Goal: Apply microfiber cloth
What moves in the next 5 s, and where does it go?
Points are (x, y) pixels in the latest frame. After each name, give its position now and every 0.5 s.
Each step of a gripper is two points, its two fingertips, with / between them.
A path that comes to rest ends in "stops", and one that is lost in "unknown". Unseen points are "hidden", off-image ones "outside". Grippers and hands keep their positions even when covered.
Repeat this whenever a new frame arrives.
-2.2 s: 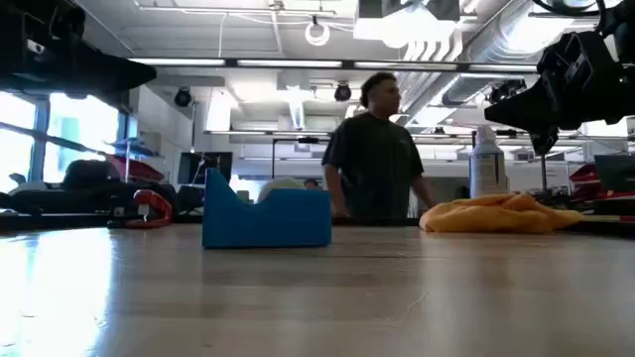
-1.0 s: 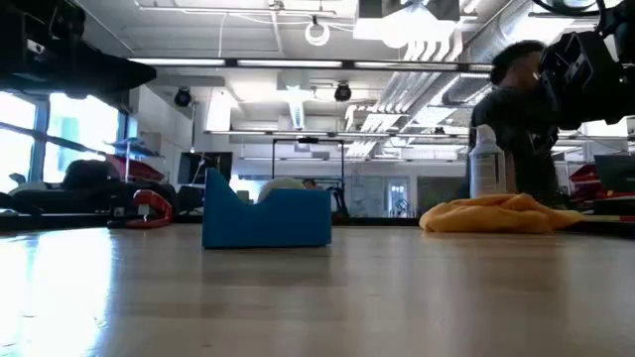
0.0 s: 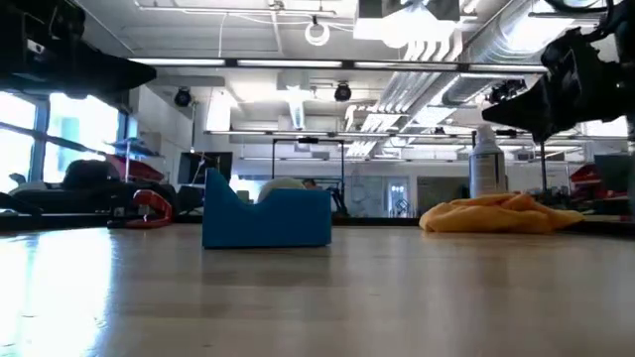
black smartphone: hidden hidden hidden hidden hidden hidden hidden hidden hidden (594, 249) (541, 244)
left gripper: (156, 71)/(156, 76) (156, 71)/(156, 76) (156, 71)/(156, 76) (156, 71)/(156, 76) (156, 71)/(156, 76) (156, 71)/(156, 76) (156, 71)/(156, 76) (156, 71)/(156, 76) (156, 71)/(156, 76) (151, 54)/(154, 61) (147, 20)/(154, 31)
right gripper: (482, 112)/(484, 119) (480, 113)/(482, 120) (479, 88)/(482, 94) (470, 73)/(472, 80) outside outside outside outside outside outside (449, 144)/(458, 148)

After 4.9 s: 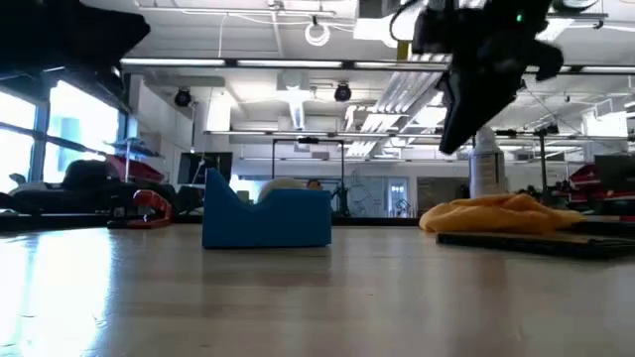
black smartphone: (541, 244) (541, 244) (541, 244) (541, 244) (541, 244) (541, 244) (541, 244) (516, 206) (504, 191) (517, 125) (536, 45)
left gripper: (143, 18)/(150, 29) (165, 29)/(169, 41) (212, 51)/(215, 60) (276, 78)/(276, 86) (367, 118)/(364, 127) (432, 172)/(427, 179) (456, 232)/(449, 238) (449, 230)/(440, 236) (445, 228)/(435, 236) (419, 175)/(411, 182) (387, 109)/(382, 115)
right gripper: (440, 150)/(449, 154) (485, 119)/(495, 126) (499, 120)/(512, 127) (514, 130)/(536, 135) (557, 162)/(588, 171) (608, 188)/(633, 210) outside (512, 188)/(550, 214) (494, 169)/(534, 189) outside outside

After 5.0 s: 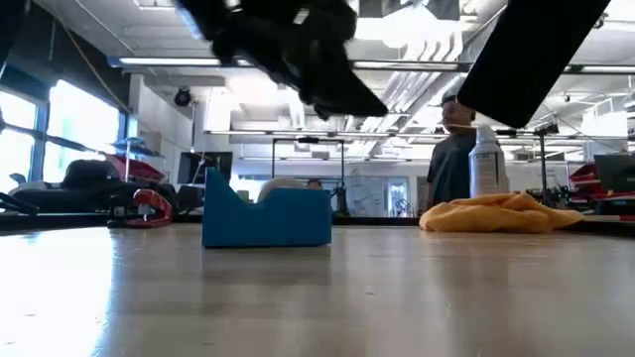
black smartphone: (536, 45) (479, 47) (421, 49) hidden hidden hidden hidden hidden hidden hidden hidden
left gripper: (387, 109)/(382, 115) (321, 66)/(322, 74) (254, 23)/(263, 33) outside outside outside outside outside outside outside outside

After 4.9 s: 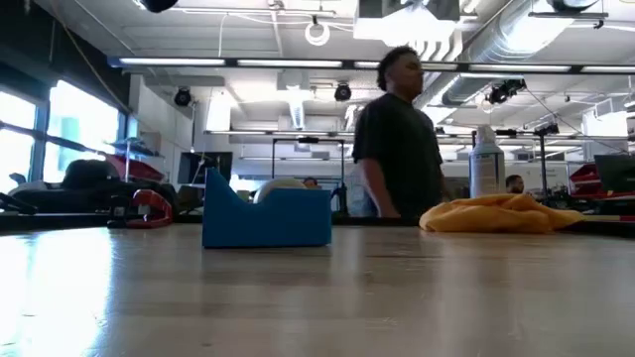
black smartphone: hidden hidden hidden (280, 1) (274, 42) (276, 54) (276, 66) stops
spray can: (487, 176) (487, 176) (487, 176) (487, 176) (487, 176) (487, 176) (487, 176) (486, 176) (485, 176) (484, 176) (454, 147)
left gripper: outside outside outside outside (276, 3)/(279, 9) (278, 14)/(281, 20) (280, 25)/(282, 31) stops
right gripper: outside outside outside outside (436, 69)/(440, 69) (484, 103)/(500, 109) (483, 121)/(502, 128) (484, 127)/(501, 133) (486, 131)/(500, 134) (487, 134)/(499, 136) (469, 100)/(481, 105)

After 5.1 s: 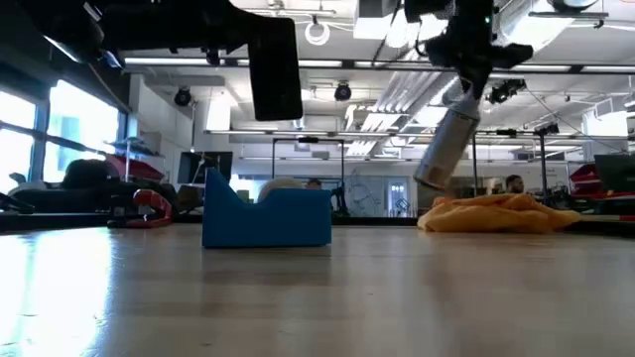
black smartphone: (274, 68) (267, 54) (264, 38) (265, 40) (265, 44) (265, 44) (265, 44) (265, 44) (265, 44) (263, 42) (261, 39)
spray can: (449, 142) (415, 116) (440, 88) (482, 104) (499, 97) (485, 114) (489, 134) (487, 143) (492, 150) (521, 168) (557, 187)
left gripper: (279, 27)/(281, 34) (271, 11)/(273, 18) (265, 0)/(267, 5) (267, 0)/(269, 5) (268, 1)/(270, 7) (268, 1)/(270, 7) (268, 1)/(270, 7) (268, 1)/(270, 7) (268, 1)/(270, 7) outside outside
right gripper: (465, 93)/(477, 99) (452, 65)/(460, 68) (478, 16)/(492, 17) (497, 26)/(515, 21) (514, 17)/(531, 15) (507, 36)/(523, 37) (500, 60)/(519, 52) (496, 69)/(513, 64) (497, 83)/(506, 84) outside outside

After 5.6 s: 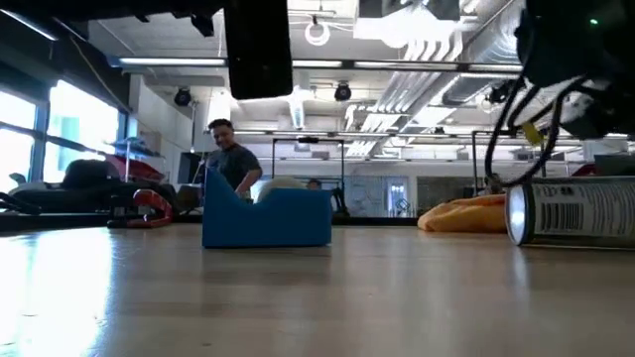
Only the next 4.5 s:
spray can: (599, 211) (545, 212) (525, 209) (515, 202) (463, 198) (451, 205) (439, 210) (433, 209) (437, 210) (440, 210)
right gripper: outside (591, 167)/(612, 191) (606, 183)/(621, 203) (616, 199)/(623, 211) (567, 166)/(576, 169) (570, 161)/(582, 166) (583, 170)/(598, 176) (547, 197)/(557, 199) (523, 197)/(545, 209) (515, 194)/(546, 214)

